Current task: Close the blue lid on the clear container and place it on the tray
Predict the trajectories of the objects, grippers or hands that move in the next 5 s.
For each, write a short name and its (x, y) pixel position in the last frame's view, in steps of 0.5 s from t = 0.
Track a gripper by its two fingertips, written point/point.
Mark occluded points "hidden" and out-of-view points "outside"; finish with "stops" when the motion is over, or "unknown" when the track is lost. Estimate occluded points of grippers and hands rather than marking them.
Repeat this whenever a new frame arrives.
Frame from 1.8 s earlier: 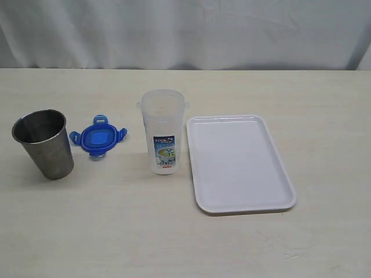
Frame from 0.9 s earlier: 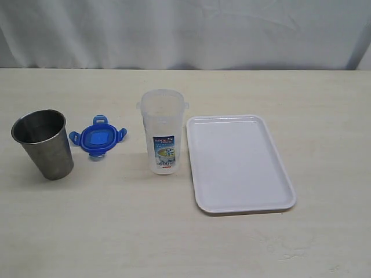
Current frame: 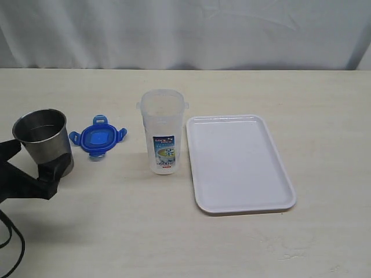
steel cup: (46, 142) (48, 140) (48, 140) (48, 140) (48, 140) (48, 140) (48, 140) (51, 140) (54, 141) (49, 124) (78, 75)
robot's left gripper: (21, 144)/(69, 157) (29, 140)/(75, 152) (37, 130)/(81, 142) (37, 130)/(81, 141) (38, 130)/(82, 142) (38, 130)/(82, 142) (38, 130)/(82, 142) (42, 131)/(78, 141) (42, 132)/(77, 140) (41, 116)/(77, 126) (53, 61)/(89, 71)

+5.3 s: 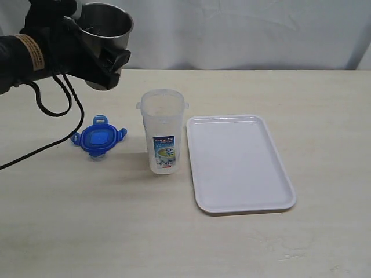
steel cup: (103, 45) (129, 68) (130, 69) (131, 70) (131, 71) (130, 70) (129, 70) (129, 70) (129, 70) (129, 70) (127, 66)
robot's left gripper: (92, 31)/(129, 55) (122, 56)/(149, 90) (126, 55)/(148, 94) (128, 52)/(150, 92) (130, 49)/(149, 92) (132, 48)/(147, 92) (133, 48)/(147, 93) (133, 47)/(146, 93) (134, 47)/(146, 93) (135, 47)/(145, 93) (124, 54)/(152, 87)

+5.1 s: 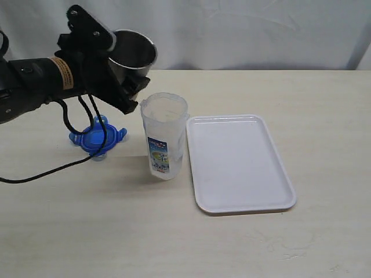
steel cup: (126, 65) (61, 58) (43, 70) (49, 80) stops
robot's left gripper: (116, 52)/(147, 80) (33, 37)/(73, 42) (26, 63)/(60, 65) (39, 78)/(70, 80) (40, 77)/(72, 80) (37, 80)/(76, 84) (30, 87)/(71, 91) (15, 120)/(59, 120) (46, 140)/(75, 141) (49, 135)/(73, 135) (53, 129)/(75, 125)

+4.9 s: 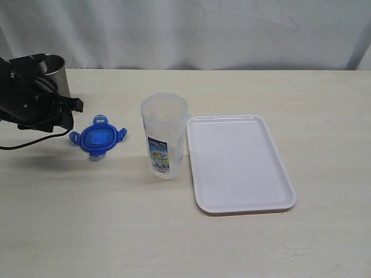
blue lid: (99, 137) (99, 137) (99, 137) (101, 136) (102, 137) (102, 138) (98, 137) (85, 119) (90, 163) (92, 175) (93, 175)
robot's left gripper: (56, 127)/(78, 124) (67, 142)/(87, 139) (67, 139)/(87, 136) (70, 140)/(89, 137) (75, 138)/(94, 134) (82, 137)/(90, 135) (81, 140)/(87, 140) (66, 110)/(73, 111) (71, 156)/(78, 156) (58, 164)/(78, 167) (70, 161)/(81, 162)

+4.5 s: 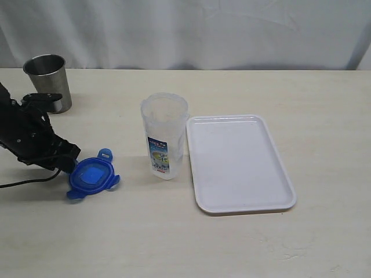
blue lid: (92, 175) (93, 175) (95, 176) (98, 178) (99, 178) (99, 179) (93, 150) (102, 96) (147, 75) (176, 61) (181, 64)
robot's left gripper: (58, 164)/(78, 167) (70, 161)/(81, 162) (73, 160)/(82, 162) (73, 165)/(83, 167) (73, 173)/(86, 175) (77, 173)/(82, 174) (73, 161)/(76, 162) (83, 50)/(86, 52) (143, 30)/(145, 35) (160, 19)/(161, 24) (171, 36)/(172, 41)

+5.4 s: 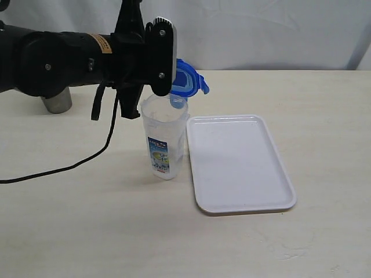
blue lid: (177, 79) (178, 65) (175, 75) (175, 79) (174, 80) (173, 83) (173, 91) (171, 97) (170, 101) (172, 103) (176, 103)
robot's left gripper: (168, 55)/(168, 59) (167, 42)/(167, 47) (165, 45)/(165, 50) (162, 62)/(162, 67) (161, 63)/(161, 68) (158, 72)/(158, 77) (153, 83)/(152, 87) (154, 100)/(153, 105) (155, 103)/(154, 108) (153, 111)/(153, 116) (161, 113)/(161, 117)

